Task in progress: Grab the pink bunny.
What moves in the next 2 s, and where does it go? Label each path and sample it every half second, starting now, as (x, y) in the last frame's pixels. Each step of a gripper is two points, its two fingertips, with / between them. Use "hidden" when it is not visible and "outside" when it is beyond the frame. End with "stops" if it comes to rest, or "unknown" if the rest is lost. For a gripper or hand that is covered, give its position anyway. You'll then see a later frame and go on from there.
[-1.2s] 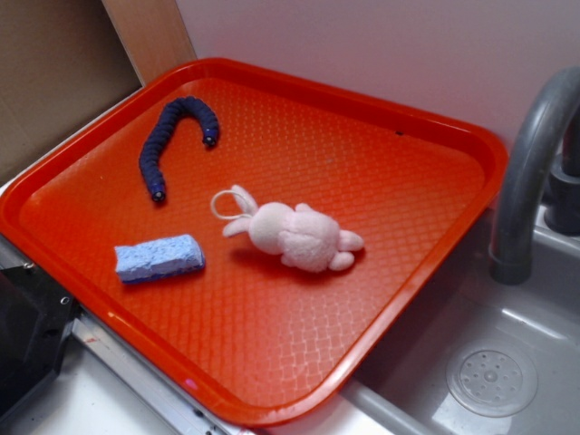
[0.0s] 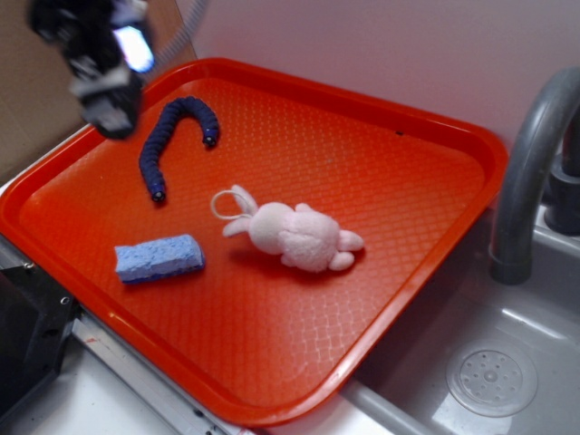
pink plush bunny: (293, 235) (293, 235) (295, 238) (285, 230) (215, 141)
robot's right gripper: (152, 60)/(144, 107) (271, 148)/(241, 202) (304, 212)/(271, 263) (315, 230)/(292, 277) (226, 134)/(221, 172)

